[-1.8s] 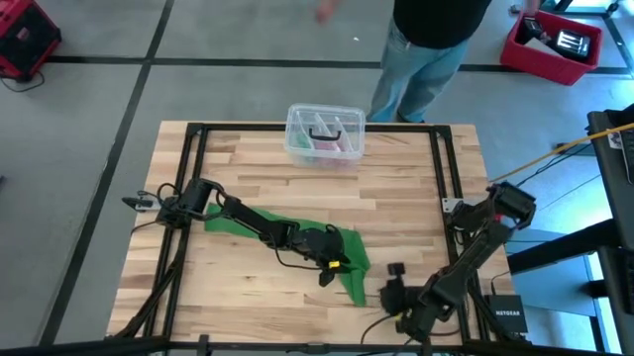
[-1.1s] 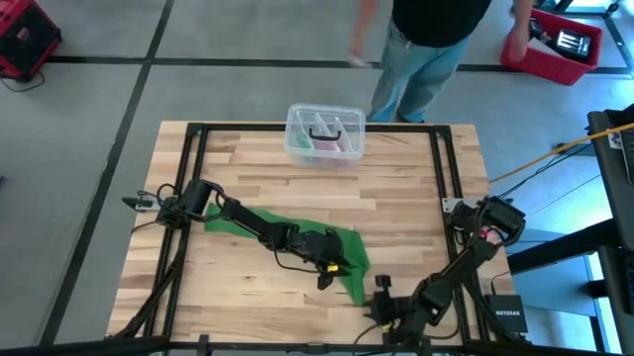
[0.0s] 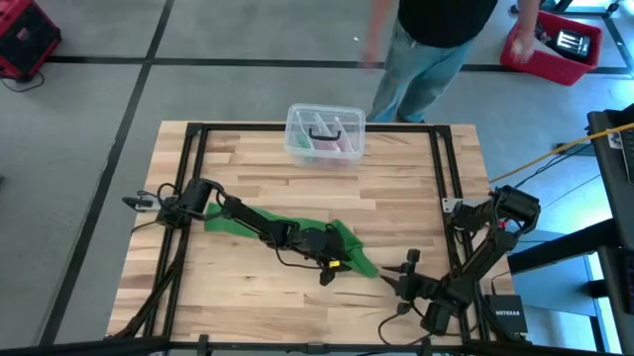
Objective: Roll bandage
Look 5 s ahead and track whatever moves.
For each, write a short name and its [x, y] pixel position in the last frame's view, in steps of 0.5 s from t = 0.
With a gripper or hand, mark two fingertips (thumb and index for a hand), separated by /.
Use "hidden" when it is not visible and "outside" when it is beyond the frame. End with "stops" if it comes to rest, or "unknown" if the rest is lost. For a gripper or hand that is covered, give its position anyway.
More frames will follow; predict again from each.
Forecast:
green bandage: [296, 234] [296, 234] [294, 233] [293, 232] [293, 232] [290, 232] [298, 228] [306, 223] [308, 223] [313, 223] [310, 228]
hand on the left: [375, 61]/[369, 70] [377, 52]/[370, 61] [477, 24]/[472, 38] outside [428, 13]/[423, 26] outside [415, 11]/[408, 20] [433, 36]/[426, 46] [427, 63]/[420, 73] [351, 5]/[347, 10] [363, 16]/[358, 23]
hand on the right: [514, 51]/[519, 62] [529, 62]/[535, 72] [470, 15]/[468, 28] outside [453, 23]/[457, 34] outside [523, 32]/[527, 40] [515, 45]/[518, 54] [517, 65]/[523, 76] outside outside
robot's left gripper: [350, 262]/[350, 270] [350, 262]/[350, 270] [349, 263]/[350, 271] [350, 262]/[350, 271] [349, 263]/[350, 271] [346, 264]/[346, 272] [317, 216]/[319, 228] [319, 209]/[321, 221] [325, 224]/[327, 234] [323, 236]/[323, 236] [315, 242]/[315, 245]
robot's right gripper: [381, 274]/[382, 266] [379, 278]/[380, 270] [370, 273]/[371, 265] [368, 269]/[369, 261] [368, 263]/[369, 256] [366, 254]/[367, 254] [381, 238]/[381, 238] [392, 208]/[392, 208] [384, 219]/[384, 219] [388, 209]/[388, 209] [391, 205]/[391, 205]

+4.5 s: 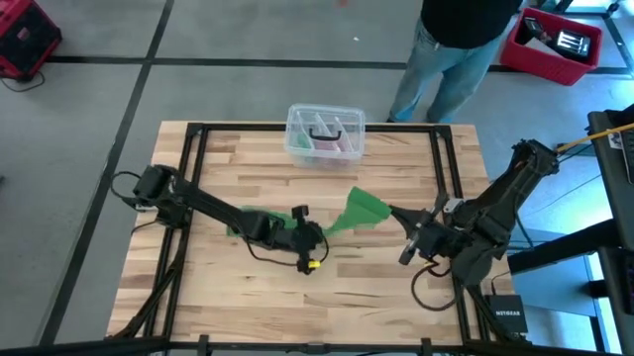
green bandage: [313, 223] [310, 228] [306, 233] [303, 237] [303, 237] [303, 237] [303, 237] [303, 237] [302, 237] [305, 235] [311, 225]
hand on the left: [346, 1]/[342, 6] [364, 18]/[359, 24] [383, 34]/[376, 42] [397, 47]/[389, 56] outside outside [442, 23]/[436, 31] [425, 15]/[420, 22] [442, 19]/[438, 27] [410, 16]/[406, 24] [468, 39]/[463, 51]
hand on the right: outside outside outside [540, 65]/[544, 77] outside outside [539, 33]/[540, 42] [531, 25]/[531, 35] [542, 26]/[542, 37] [553, 29]/[552, 39] [526, 51]/[521, 64]
robot's left gripper: [322, 238]/[322, 238] [315, 240]/[315, 245] [309, 207]/[309, 222] [330, 229]/[330, 246] [331, 235]/[330, 252] [330, 235]/[330, 252] [331, 234]/[330, 251] [330, 234]/[330, 251] [335, 241]/[334, 252] [331, 231]/[331, 232] [325, 206]/[325, 206]
robot's right gripper: [389, 208]/[389, 208] [390, 204]/[390, 204] [383, 225]/[383, 225] [369, 250]/[369, 250] [371, 249]/[371, 248] [371, 248]/[371, 248] [370, 248]/[370, 247] [370, 249]/[370, 249] [363, 246]/[363, 246] [378, 232]/[381, 221] [377, 242]/[380, 227]

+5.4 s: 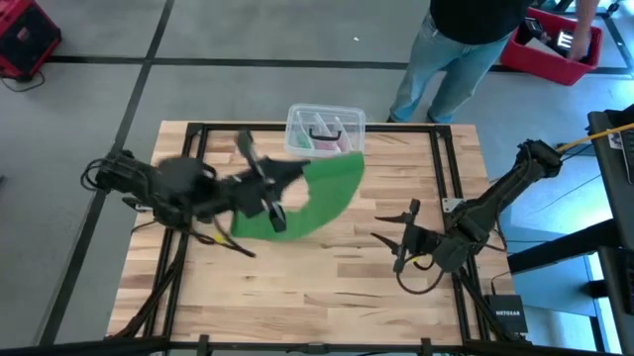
green bandage: [314, 202] [292, 147] [322, 192] [338, 205] [338, 208] [336, 213] [336, 215] [339, 216] [348, 226] [363, 251] [368, 258]
hand on the left: outside [461, 20]/[461, 36] outside [426, 50]/[418, 62] [466, 36]/[461, 50] [511, 11]/[509, 27] outside [407, 48]/[401, 57] [431, 61]/[426, 72] [436, 74]/[431, 84] [519, 87]/[511, 97]
hand on the right: [570, 51]/[574, 61] [489, 38]/[488, 50] [590, 25]/[596, 33] [532, 63]/[535, 75] [521, 45]/[522, 58] [516, 22]/[511, 34] outside [533, 55]/[538, 68] [515, 56]/[520, 69] [530, 45]/[533, 55] outside
robot's left gripper: [311, 164]/[311, 164] [250, 101]/[250, 101] [303, 150]/[303, 151] [323, 154]/[323, 155] [324, 159]/[324, 159] [326, 165]/[327, 165] [327, 167]/[327, 167] [328, 171]/[328, 171] [331, 158]/[331, 158] [336, 179]/[336, 179] [335, 190]/[335, 190]
robot's right gripper: [371, 232]/[375, 218] [373, 223]/[378, 207] [372, 230]/[376, 215] [351, 239]/[356, 226] [362, 223]/[369, 210] [351, 232]/[356, 213] [340, 231]/[345, 216] [339, 236]/[339, 235] [353, 284]/[353, 284] [372, 299]/[372, 299] [379, 295]/[379, 292]

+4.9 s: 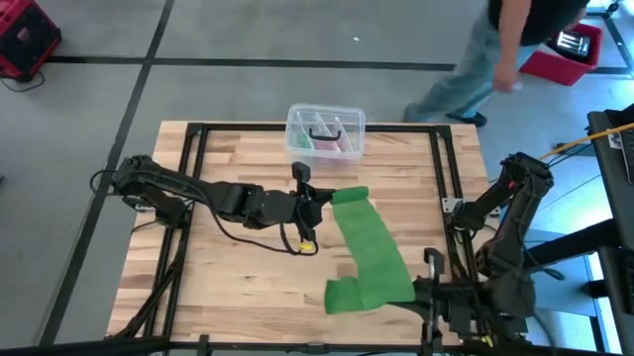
green bandage: [371, 260] [359, 247] [357, 253] [356, 260] stops
hand on the left: [515, 82]/[508, 92] [533, 107]/[523, 115] outside outside outside outside outside outside outside outside outside
robot's left gripper: [334, 191]/[334, 191] [336, 184]/[336, 184] [333, 195]/[333, 195] [333, 213]/[333, 213] [333, 212]/[333, 213] [333, 212]/[333, 212] [333, 210]/[333, 211] [335, 205]/[335, 205] [334, 206]/[334, 206] [333, 213]/[333, 213] [333, 212]/[333, 212]
robot's right gripper: [385, 299]/[385, 298] [363, 274]/[364, 260] [371, 276]/[372, 258] [378, 254]/[381, 237] [370, 278]/[370, 260] [357, 273]/[360, 256] [352, 276]/[356, 260] [350, 255]/[357, 239] [348, 256]/[353, 239] [342, 256]/[344, 240] [341, 252]/[341, 238]

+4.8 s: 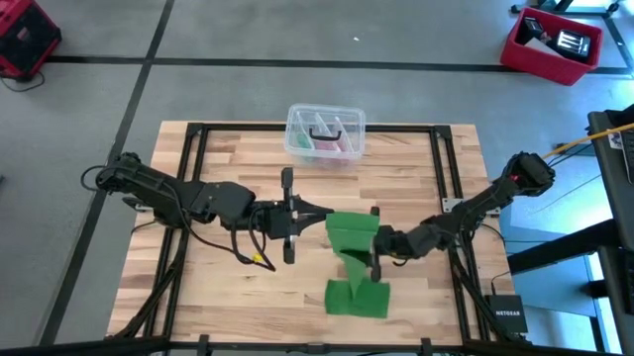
green bandage: [355, 264] [355, 258] [355, 258] [356, 252] [358, 251] [364, 267] [364, 262] [355, 264] [354, 262] [353, 261] [352, 257]
robot's left gripper: [333, 214]/[333, 215] [334, 204]/[334, 205] [334, 204]/[334, 204] [333, 192]/[333, 192] [332, 188]/[332, 188] [324, 226]/[324, 226] [320, 258]/[320, 258] [313, 294]/[313, 294] [316, 293]/[316, 294] [324, 268]/[324, 268] [320, 246]/[320, 246]
robot's right gripper: [340, 251]/[341, 235] [341, 255]/[341, 245] [346, 253]/[347, 240] [348, 266]/[348, 265] [363, 284]/[363, 283] [372, 259]/[372, 258] [372, 224]/[372, 223] [358, 212]/[358, 212] [343, 232]/[343, 231] [351, 231]/[350, 217] [354, 232]/[354, 215]

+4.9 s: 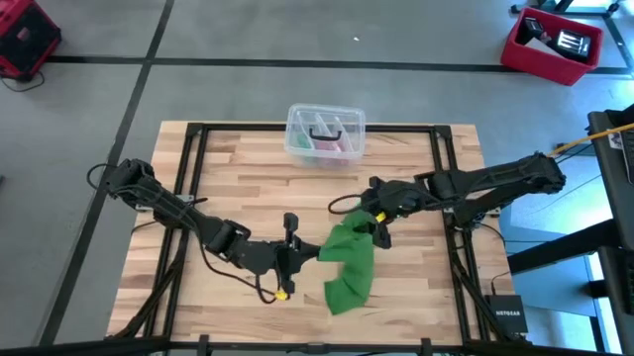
green bandage: [352, 259] [353, 253] [353, 255] [350, 258] [347, 259] [349, 256] [349, 252] [341, 259] [341, 257] [340, 250] [340, 248]
robot's left gripper: [323, 249]/[323, 249] [313, 237]/[313, 237] [312, 238]/[312, 239] [306, 235]/[306, 235] [306, 236]/[306, 236] [305, 237]/[305, 237] [287, 252]/[287, 253] [303, 281]/[303, 281] [307, 239]/[307, 239] [311, 224]/[311, 224] [315, 210]/[315, 210]
robot's right gripper: [354, 229]/[354, 212] [343, 219]/[345, 203] [349, 214]/[354, 200] [366, 225]/[370, 210] [353, 242]/[356, 226] [357, 235]/[358, 234] [383, 196]/[384, 193] [374, 231]/[375, 213] [363, 261]/[363, 243] [342, 250]/[346, 239] [335, 271]/[337, 258]

